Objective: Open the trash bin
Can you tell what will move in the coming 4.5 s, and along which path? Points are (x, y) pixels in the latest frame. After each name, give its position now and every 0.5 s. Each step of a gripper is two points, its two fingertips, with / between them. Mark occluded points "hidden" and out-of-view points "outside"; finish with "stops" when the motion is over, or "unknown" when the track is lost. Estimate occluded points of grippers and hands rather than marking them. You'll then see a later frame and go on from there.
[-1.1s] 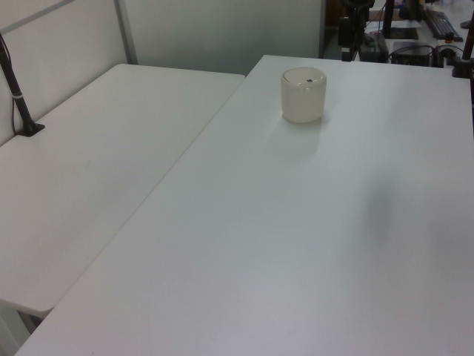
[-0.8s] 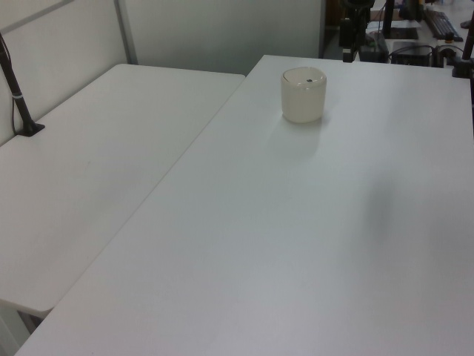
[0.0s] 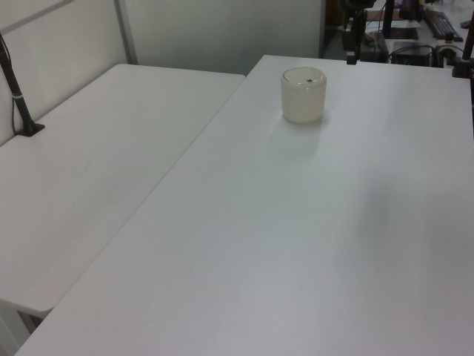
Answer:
small cream trash bin: (303, 95) (303, 95) (303, 95) (303, 95) (303, 95) (303, 95) (303, 95) (303, 92) (302, 85) (302, 85)
gripper: (355, 59)/(352, 64) (351, 59)/(350, 59) (334, 54)/(334, 54) (317, 59)/(317, 59) (310, 72)/(309, 72) (309, 78)/(309, 78) (309, 79)/(309, 79) (313, 59)/(313, 59) (333, 60)/(333, 60) (345, 59)/(340, 67)

